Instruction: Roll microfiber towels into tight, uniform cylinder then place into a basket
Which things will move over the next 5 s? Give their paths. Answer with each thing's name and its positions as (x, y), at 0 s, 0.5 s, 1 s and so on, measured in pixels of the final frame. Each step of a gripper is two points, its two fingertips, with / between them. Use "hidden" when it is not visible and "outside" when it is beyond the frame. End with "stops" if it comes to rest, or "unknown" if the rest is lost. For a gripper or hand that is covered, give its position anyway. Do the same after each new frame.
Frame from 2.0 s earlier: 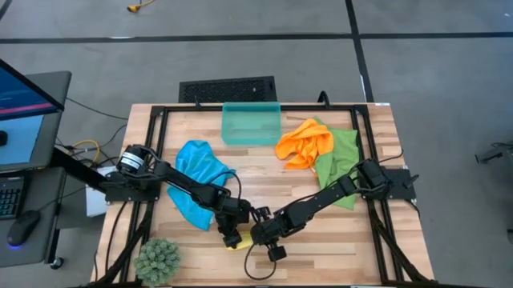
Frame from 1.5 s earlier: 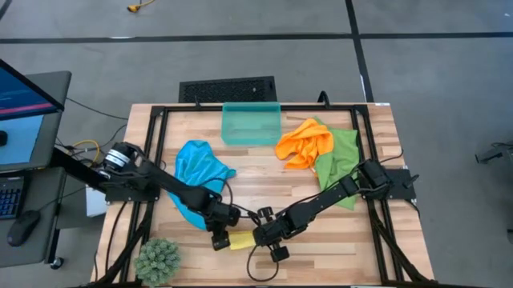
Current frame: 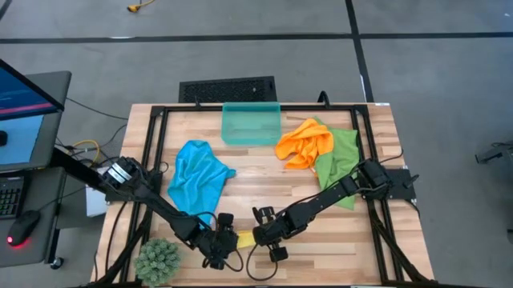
yellow rolled towel: (245, 239) (247, 235) (246, 219) (246, 181) (247, 140) (248, 119) (248, 114) stops
robot's left gripper: (238, 238)/(236, 249) (239, 234)/(239, 236) (238, 219)/(238, 220) (240, 180)/(241, 181) (238, 139)/(239, 140) (237, 120)/(238, 121) (237, 109)/(237, 109) stops
robot's right gripper: (263, 238)/(263, 236) (263, 237)/(263, 236) (261, 220)/(260, 218) (257, 183)/(257, 182) (256, 140)/(256, 138) (255, 118)/(255, 117) (258, 111)/(258, 109) (261, 111)/(261, 110) (261, 112)/(261, 111) stops

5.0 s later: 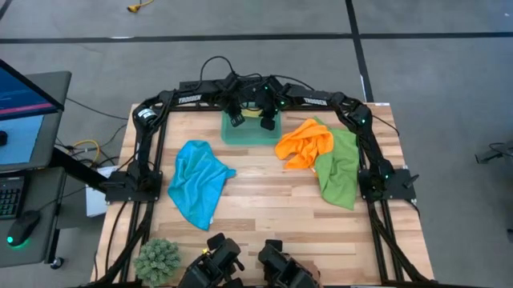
robot's left gripper: (237, 110)/(238, 112) (234, 108)/(237, 114) (234, 107)/(238, 116) (233, 105)/(237, 114) (234, 105)/(238, 114) (236, 107)/(240, 116) (233, 102)/(237, 111) (234, 108)/(237, 118) (241, 114)/(242, 124) (242, 118)/(244, 128) (239, 112)/(243, 120)

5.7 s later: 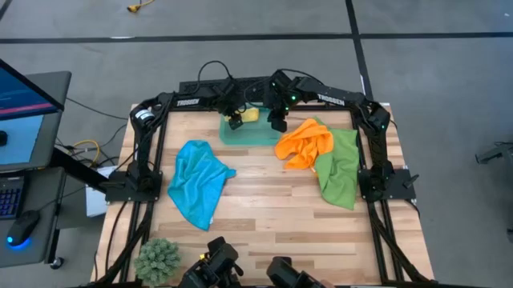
robot's left gripper: (237, 109)/(240, 118) (236, 108)/(240, 117) (232, 110)/(235, 120) (226, 139)/(230, 150) (218, 173)/(222, 185) (212, 200)/(216, 212) (206, 220)/(212, 231) (201, 216)/(207, 227) (200, 216)/(207, 226) (205, 222)/(208, 227) (210, 231)/(210, 231)
robot's right gripper: (267, 122)/(268, 120) (270, 123)/(270, 121) (280, 127)/(280, 125) (287, 146)/(287, 145) (275, 176)/(275, 175) (260, 197)/(260, 195) (243, 192)/(243, 191) (236, 187)/(235, 181) (237, 184)/(235, 173) (237, 186)/(235, 175) (239, 190)/(237, 180)

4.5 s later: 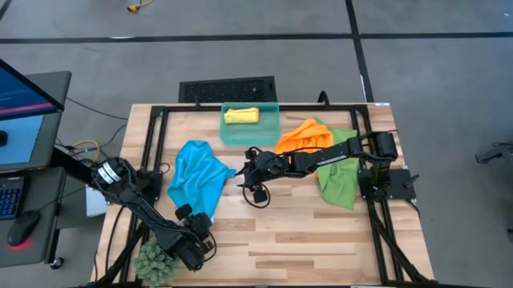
blue microfiber towel: (199, 182) (202, 184) (207, 190) (208, 197) (207, 198) (207, 199) (211, 199) (222, 194) (240, 187) (251, 180) (252, 150)
robot's left gripper: (205, 222)/(208, 227) (210, 231)/(210, 231) (213, 239)/(213, 239) (206, 248)/(206, 248) (204, 251)/(204, 251) (204, 250)/(204, 250) (204, 250)/(204, 250) (204, 237)/(204, 237) (214, 210)/(214, 210) (221, 175)/(221, 175) (210, 137)/(210, 137)
robot's right gripper: (237, 186)/(235, 175) (239, 190)/(237, 180) (245, 201)/(241, 190) (249, 212)/(243, 201) (250, 210)/(244, 200) (249, 205)/(246, 198) (252, 208)/(252, 207) (264, 196)/(264, 195) (274, 174)/(274, 174) (284, 162)/(284, 161) (288, 125)/(288, 125)

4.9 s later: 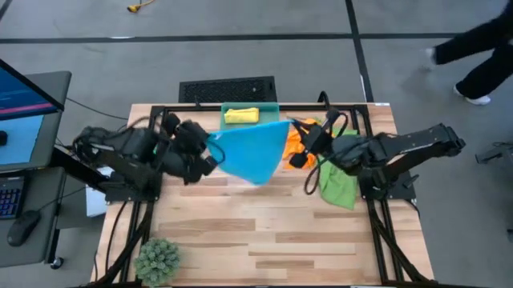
blue microfiber towel: (251, 150) (254, 154) (254, 150) (251, 151) (248, 153) (251, 157) (254, 153) (256, 167) (254, 159) (252, 135) (255, 159)
robot's left gripper: (209, 136)/(209, 136) (219, 157)/(219, 157) (211, 124)/(211, 124) (209, 116)/(209, 116) (214, 124)/(214, 124) (215, 136)/(215, 136) (215, 123)/(215, 123) (220, 128)/(220, 128) (217, 120)/(217, 120) (213, 107)/(213, 107) (221, 149)/(221, 149)
robot's right gripper: (290, 122)/(291, 122) (287, 130)/(288, 130) (293, 119)/(293, 118) (289, 117)/(289, 117) (284, 125)/(284, 125) (290, 132)/(290, 132) (291, 127)/(291, 127) (284, 132)/(284, 132) (281, 141)/(281, 141) (293, 111)/(294, 110) (287, 152)/(288, 152)

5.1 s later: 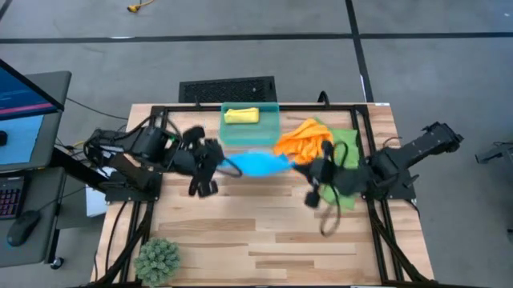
blue microfiber towel: (256, 163) (249, 205) (249, 218) (249, 214) (248, 209) stops
robot's left gripper: (220, 162)/(220, 162) (212, 209)/(212, 209) (215, 249)/(215, 249) (215, 230)/(215, 230) (212, 205)/(212, 205) (214, 198)/(214, 198) (215, 195)/(216, 196) (218, 196)/(221, 201) (224, 197)/(226, 202) (228, 202)/(230, 207) (230, 200)/(232, 204)
robot's right gripper: (290, 166)/(291, 166) (290, 217)/(290, 216) (288, 249)/(288, 249) (282, 227)/(282, 226) (278, 197)/(279, 197) (278, 187)/(279, 187) (277, 186)/(278, 186) (275, 184)/(276, 182) (274, 184)/(279, 177) (284, 196)/(286, 189) (276, 218)/(277, 212)

